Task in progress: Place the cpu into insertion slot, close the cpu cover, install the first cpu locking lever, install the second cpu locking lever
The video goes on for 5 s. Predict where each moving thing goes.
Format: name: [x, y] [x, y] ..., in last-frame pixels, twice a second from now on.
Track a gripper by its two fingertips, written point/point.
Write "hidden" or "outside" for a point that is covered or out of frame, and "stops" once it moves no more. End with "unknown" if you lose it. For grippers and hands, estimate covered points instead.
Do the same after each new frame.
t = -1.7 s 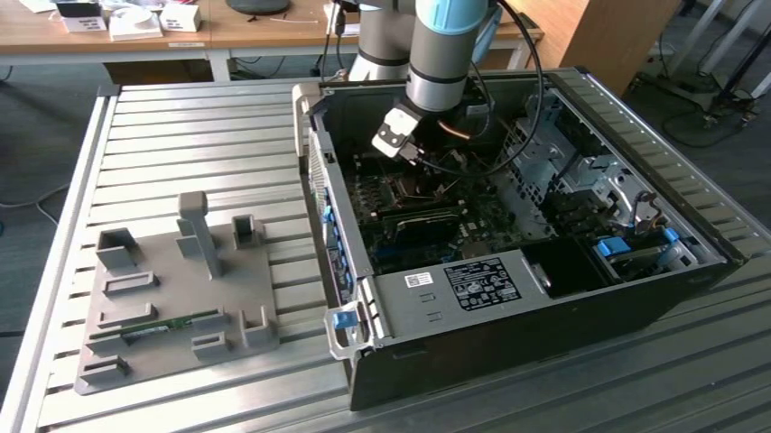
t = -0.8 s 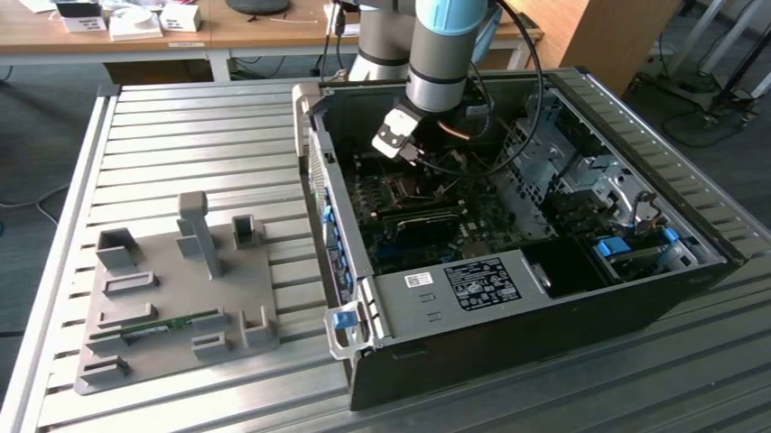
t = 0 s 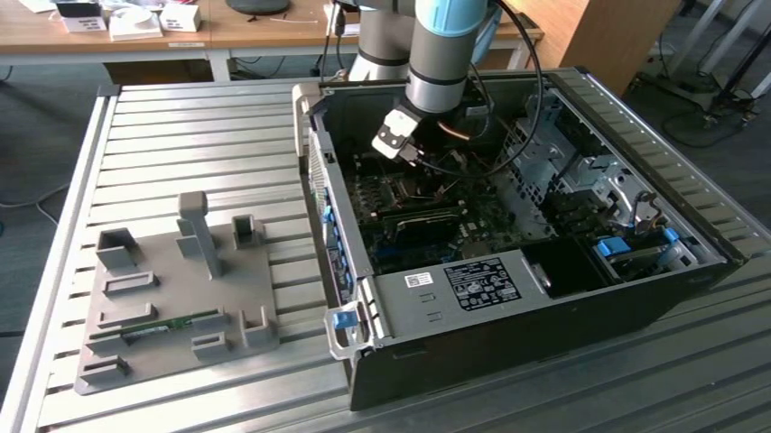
gripper: [421, 199]/[412, 180] [421, 199]/[412, 179] [421, 200]/[412, 178] [422, 199]/[412, 177] [423, 194]/[413, 173] [424, 189]/[414, 167] [425, 186]/[415, 164] stops

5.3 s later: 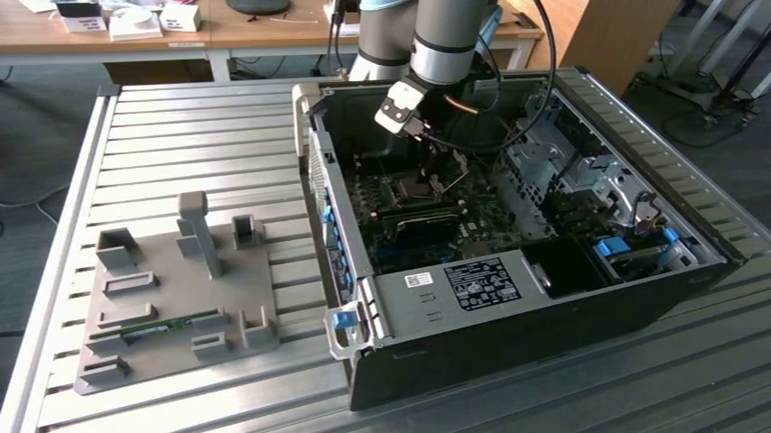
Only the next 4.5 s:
gripper: [426, 182]/[415, 160] [426, 182]/[415, 160] [425, 181]/[416, 162] [423, 178]/[417, 166] [421, 174]/[419, 170] [420, 172]/[420, 172] stops

